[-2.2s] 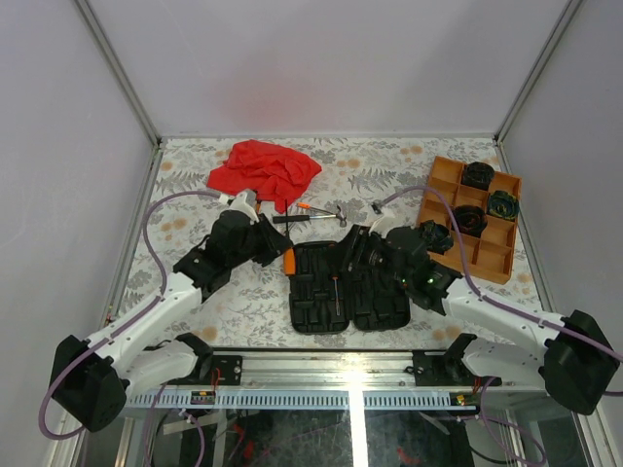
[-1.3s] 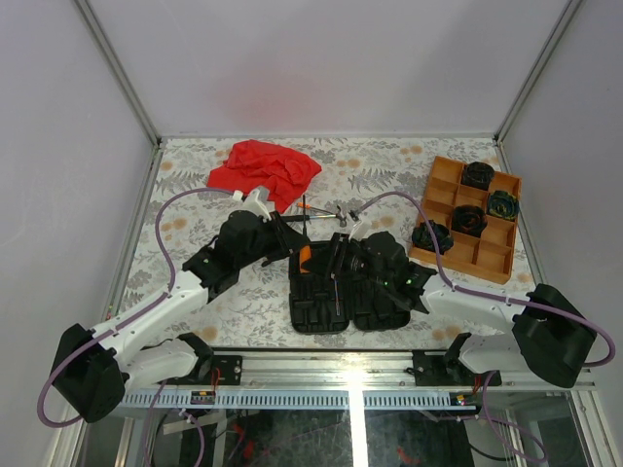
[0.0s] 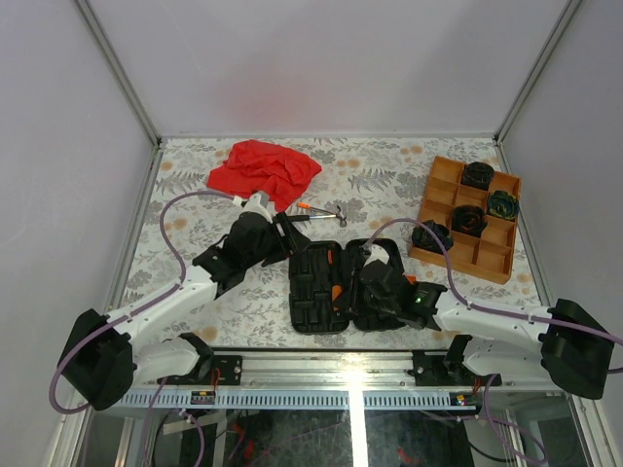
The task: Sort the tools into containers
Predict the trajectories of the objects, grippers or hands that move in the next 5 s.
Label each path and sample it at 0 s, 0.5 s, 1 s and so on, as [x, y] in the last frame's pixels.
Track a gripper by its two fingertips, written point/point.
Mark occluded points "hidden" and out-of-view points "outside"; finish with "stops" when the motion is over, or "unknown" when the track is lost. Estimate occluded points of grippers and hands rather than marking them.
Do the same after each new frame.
large orange-handled screwdriver: [336, 272] [330, 283] [326, 291] [325, 293] [324, 294] [323, 295] [323, 295] [323, 295] [325, 295] [330, 295] [336, 296]
robot's left gripper: [291, 246]/[308, 240] [289, 252]/[306, 246] [289, 254]/[307, 247] [289, 254]/[307, 248] [289, 257]/[306, 251] [301, 271]/[312, 269] [314, 297]/[323, 296] [286, 267]/[295, 264] [291, 292]/[299, 290] [302, 301]/[309, 299] [300, 299]/[314, 295]
robot's right gripper: [335, 303]/[342, 303] [329, 317]/[336, 317] [325, 318]/[332, 319] [321, 318]/[332, 319] [326, 306]/[334, 306] [343, 278]/[349, 277] [336, 277]/[340, 277] [330, 292]/[336, 291] [341, 292]/[347, 291] [347, 282]/[352, 280] [351, 265]/[359, 262]

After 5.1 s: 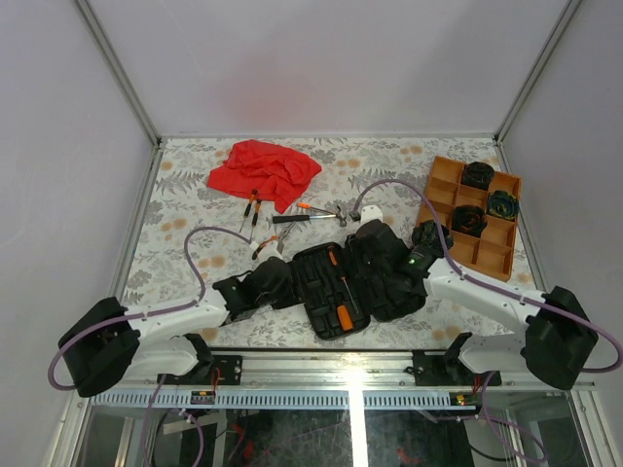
robot's left gripper: [298, 297]/[312, 293] [288, 283]/[304, 278] [297, 286]/[307, 283] [300, 286]/[308, 284] [301, 286]/[308, 283] [302, 286]/[309, 284] [302, 287]/[310, 285] [303, 286]/[310, 284] [302, 285]/[310, 283] [307, 285]/[314, 284] [307, 285]/[315, 284]
robot's right gripper: [351, 263]/[360, 260] [344, 275]/[353, 273] [338, 299]/[346, 296] [338, 303]/[343, 300] [337, 304]/[341, 302] [338, 305]/[340, 304] [340, 309]/[342, 308] [339, 310]/[342, 310] [339, 309]/[341, 308] [329, 299]/[342, 294] [338, 299]/[341, 298]

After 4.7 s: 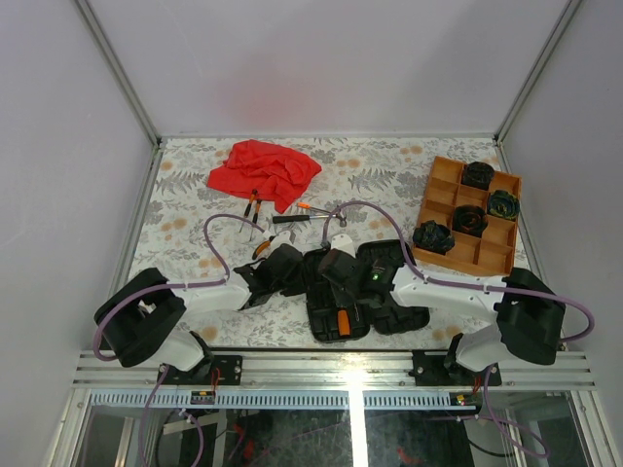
large orange-handled screwdriver: [341, 301] [341, 301] [338, 300] [330, 300] [326, 303] [329, 315] [330, 315] [327, 306] [326, 298] stops
open black tool case: [365, 291] [365, 291] [363, 292] [355, 295] [353, 298] [356, 312] [358, 311] [355, 297] [352, 288] stops
long thin orange screwdriver: [350, 286] [350, 286] [348, 286] [342, 288] [340, 291] [343, 303] [344, 302] [339, 292] [337, 283] stops
robot's left gripper: [307, 285]/[314, 284] [308, 285]/[315, 284] [308, 285]/[315, 284] [304, 280]/[310, 278] [298, 279]/[304, 277] [304, 290]/[310, 289] [304, 291]/[309, 290] [291, 291]/[303, 286] [270, 273]/[287, 266] [272, 260]/[291, 256] [268, 258]/[288, 255]
robot's right gripper: [337, 296]/[341, 294] [341, 304]/[342, 303] [343, 308]/[343, 308] [334, 310]/[334, 310] [328, 307]/[328, 307] [353, 282]/[360, 280] [357, 301]/[367, 300] [354, 284]/[357, 283] [353, 267]/[364, 263] [354, 234]/[371, 230] [339, 220]/[357, 216]

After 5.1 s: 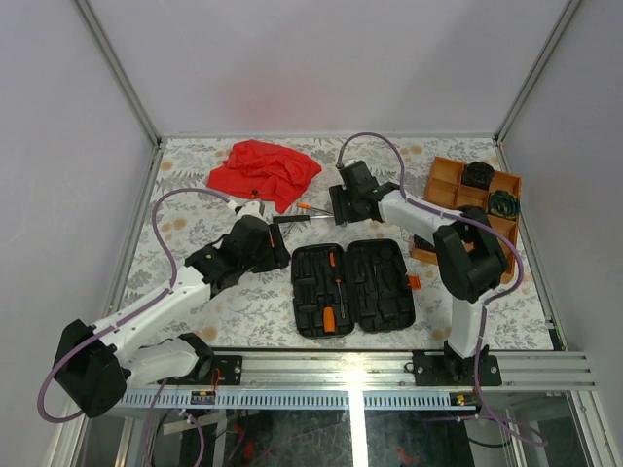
black-handled claw hammer: [311, 217] [311, 217] [314, 217] [327, 217] [348, 217] stops
small black and orange precision screwdriver: hidden [256, 218] [256, 218] [256, 218] [256, 218] [256, 218] [256, 218] [257, 218] [256, 215] [268, 205] [293, 198]
robot's left gripper: [268, 258]/[288, 255] [267, 262]/[287, 259] [269, 264]/[289, 260] [267, 263]/[286, 258] [256, 258]/[277, 251] [246, 235]/[266, 226] [248, 224]/[258, 220] [247, 222]/[255, 220] [251, 220]/[254, 220] [257, 193]/[259, 192] [295, 206]/[296, 206]
robot's right gripper: [338, 220]/[356, 216] [337, 222]/[353, 218] [342, 219]/[350, 217] [364, 218]/[370, 217] [376, 218]/[393, 215] [381, 226]/[400, 225] [371, 253]/[386, 252] [368, 259]/[382, 258] [371, 259]/[384, 258] [376, 227]/[392, 226] [344, 206]/[358, 205]

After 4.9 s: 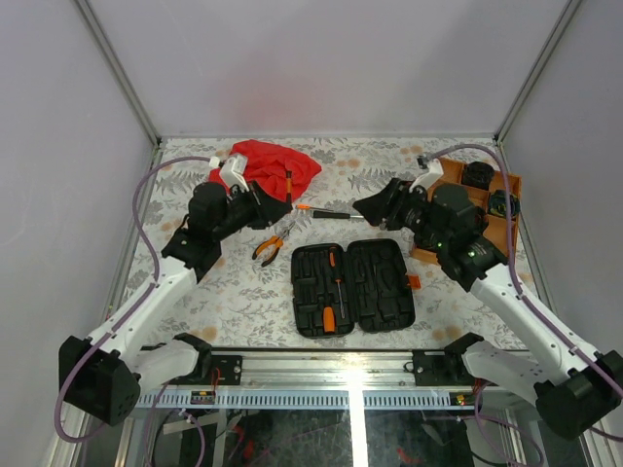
small black and orange precision screwdriver: [289, 196] [323, 216] [329, 219] [342, 225] [356, 230] [335, 247] [315, 262] [305, 263] [304, 269] [304, 273] [302, 276]
robot's left gripper: [289, 205]/[291, 205] [323, 224]/[324, 224] [329, 226]/[330, 226] [319, 228]/[327, 229] [290, 265]/[301, 263] [272, 266]/[282, 262] stops
robot's right gripper: [354, 203]/[368, 203] [326, 211]/[335, 209] [325, 217]/[328, 216] [341, 218]/[344, 218] [354, 227]/[357, 227] [335, 250]/[338, 249] [310, 259]/[313, 259] [302, 260]/[305, 260] [304, 265]/[307, 265] [301, 270]/[304, 270] [300, 271]/[308, 270]

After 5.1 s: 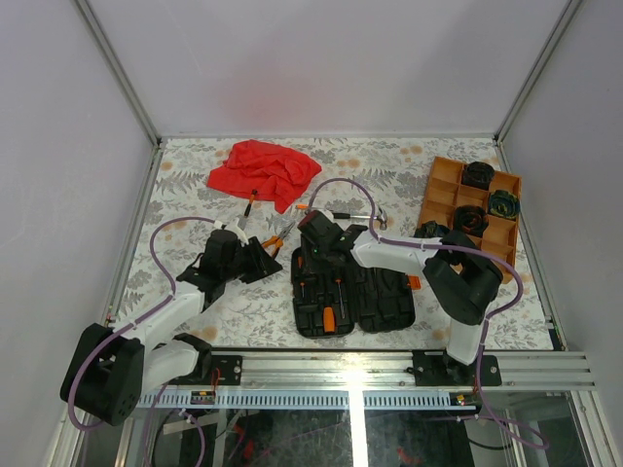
robot's left gripper: [273, 268]/[281, 265] [282, 275]/[288, 274] [289, 280]/[293, 279] [291, 281]/[294, 280] [292, 281]/[295, 281] [293, 281]/[294, 281] [294, 282]/[295, 282] [289, 277]/[291, 277] [269, 244]/[280, 242] [254, 221]/[268, 217] [243, 214]/[259, 210]
robot's right gripper: [303, 271]/[309, 270] [304, 266]/[310, 265] [302, 270]/[306, 270] [301, 272]/[304, 272] [302, 273]/[303, 272] [302, 274]/[302, 274] [303, 278]/[303, 278] [298, 280]/[301, 279] [306, 257]/[317, 255] [333, 275]/[345, 271] [339, 284]/[352, 278]

